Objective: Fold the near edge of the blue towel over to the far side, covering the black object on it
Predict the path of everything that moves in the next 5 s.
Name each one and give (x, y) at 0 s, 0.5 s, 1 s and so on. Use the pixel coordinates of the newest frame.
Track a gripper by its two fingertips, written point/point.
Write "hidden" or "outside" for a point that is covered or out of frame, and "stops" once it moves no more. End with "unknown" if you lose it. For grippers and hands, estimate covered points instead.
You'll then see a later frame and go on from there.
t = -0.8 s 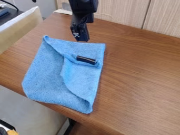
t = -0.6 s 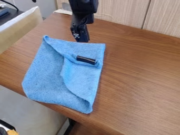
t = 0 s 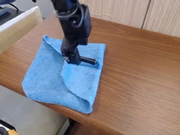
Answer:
blue towel: (65, 74) (65, 74) (65, 74) (65, 74) (65, 74) (69, 66) (72, 58) (76, 50) (74, 46) (70, 43) (69, 44)
black robot gripper: (69, 63)/(77, 64) (58, 85)/(67, 87) (44, 106)/(56, 107) (45, 110)/(58, 106) (47, 109)/(61, 101) (60, 87)/(70, 81) (73, 65)/(78, 61) (85, 44)/(87, 41) (83, 39)/(82, 38) (77, 39)/(73, 39) (75, 42)/(69, 36)

